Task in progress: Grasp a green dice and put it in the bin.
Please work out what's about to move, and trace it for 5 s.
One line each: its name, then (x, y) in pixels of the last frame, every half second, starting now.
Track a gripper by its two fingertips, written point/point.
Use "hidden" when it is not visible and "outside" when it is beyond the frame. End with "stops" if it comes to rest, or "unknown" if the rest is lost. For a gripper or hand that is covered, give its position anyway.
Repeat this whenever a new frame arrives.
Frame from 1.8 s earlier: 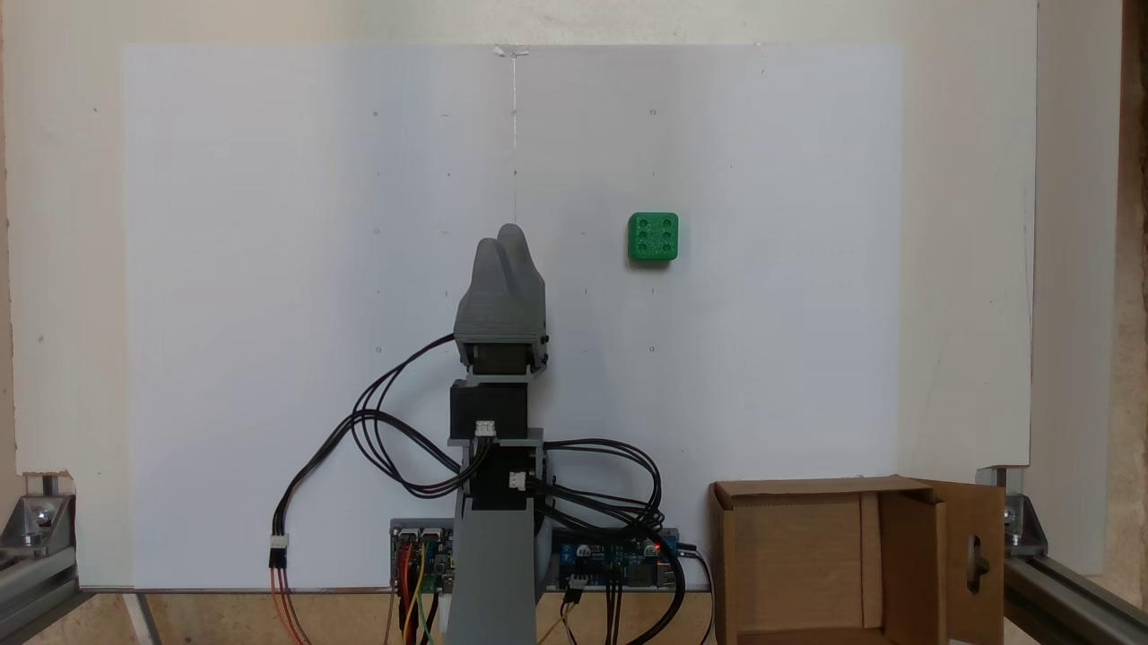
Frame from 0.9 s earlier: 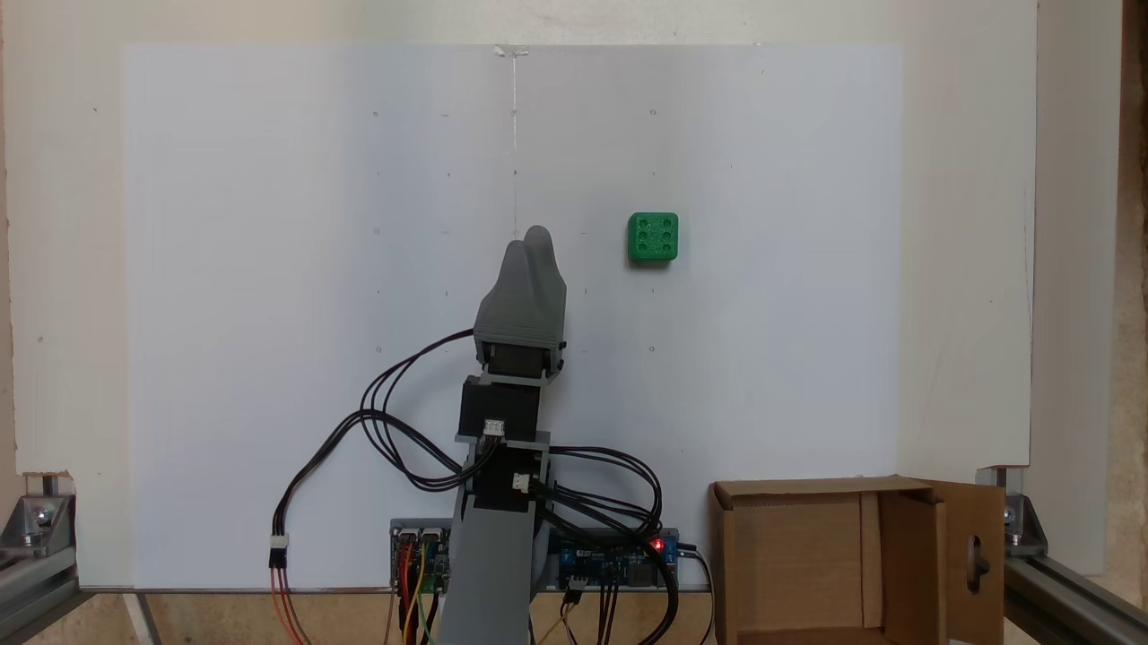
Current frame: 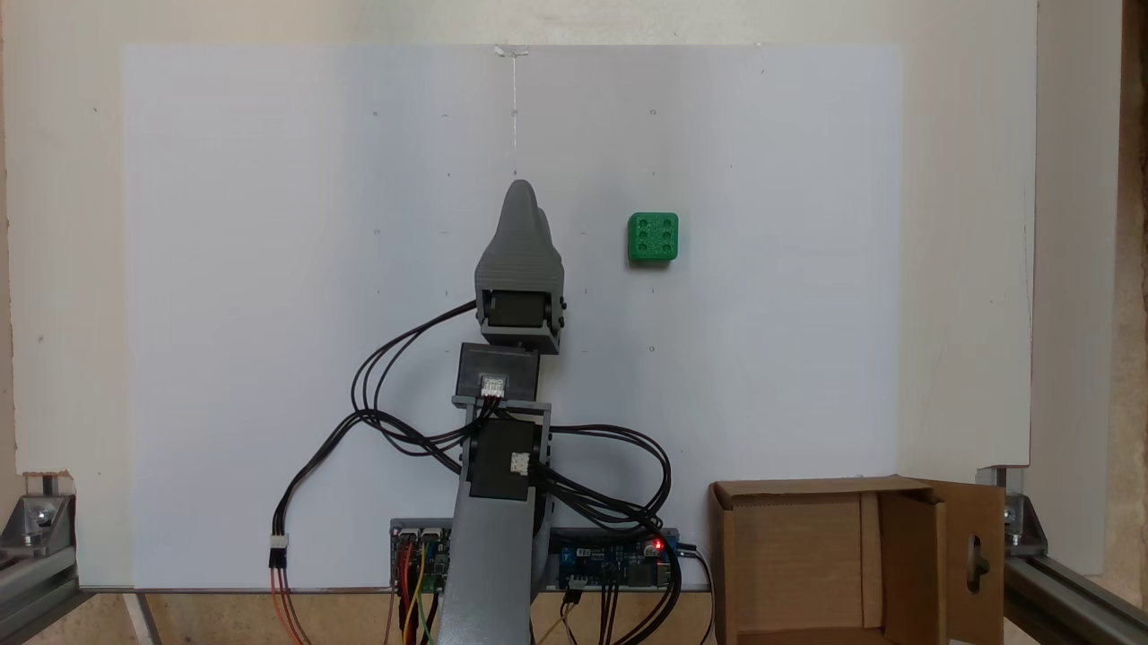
gripper: (516, 177)/(526, 200) (537, 171)/(527, 228) (626, 241)/(585, 310) (638, 225)/(611, 305) (626, 211)/(617, 294) (658, 178)/(646, 256) (682, 173)/(670, 249) (677, 170)/(666, 247) (670, 175)/(660, 250) stops

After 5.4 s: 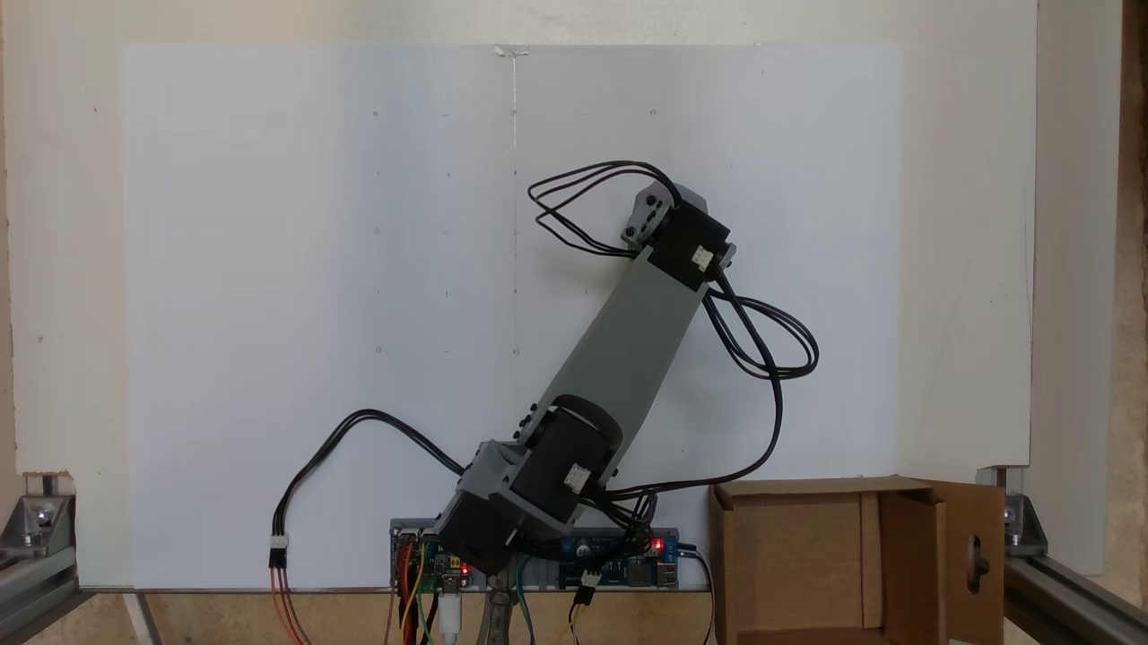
green dice: hidden hidden hidden hidden (692, 306) (768, 418) (823, 534) (826, 572) (817, 589) (800, 593) (800, 593)
gripper: (667, 178)/(658, 246) (667, 177)/(658, 242) (662, 199)/(657, 242) (670, 199)/(664, 233) (685, 238)/(664, 272) (840, 408)/(797, 420) (908, 555)/(864, 547) (881, 576)/(841, 567) (1030, 584)/(935, 560) (960, 149)/(867, 195) (427, 45)/(438, 128)

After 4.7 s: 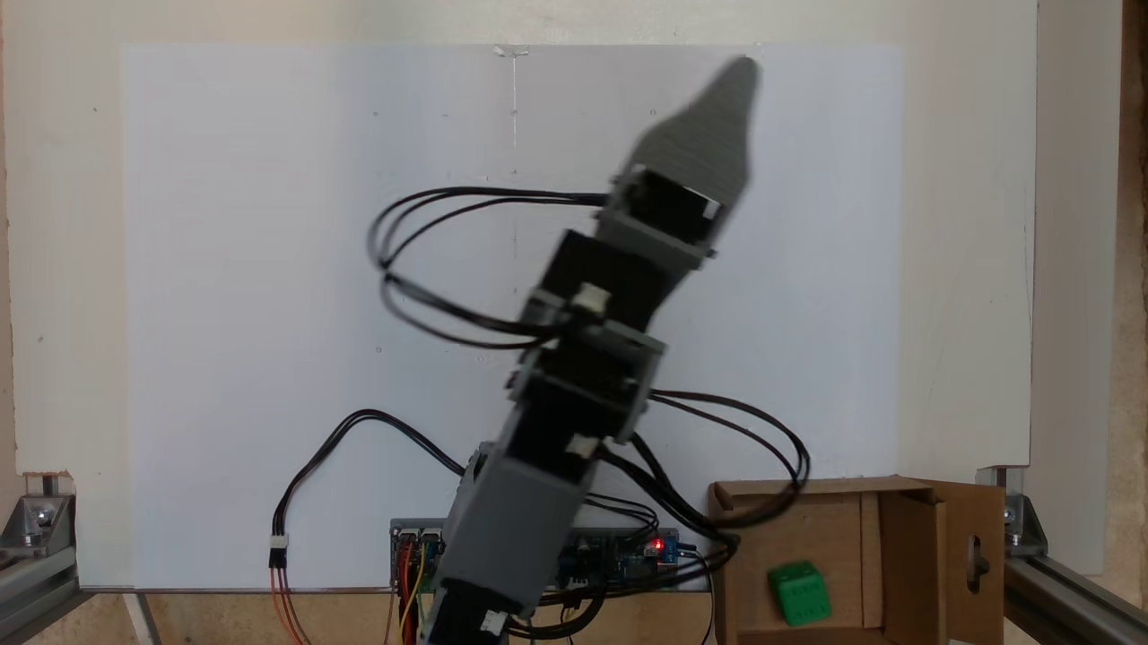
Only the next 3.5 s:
gripper: (726, 20)/(676, 95) (408, 85)/(423, 157) (489, 126)/(489, 170) (489, 169)/(487, 178) (496, 207)/(494, 205) (500, 232)/(498, 231) (513, 254)/(509, 243) (513, 256)/(509, 243)

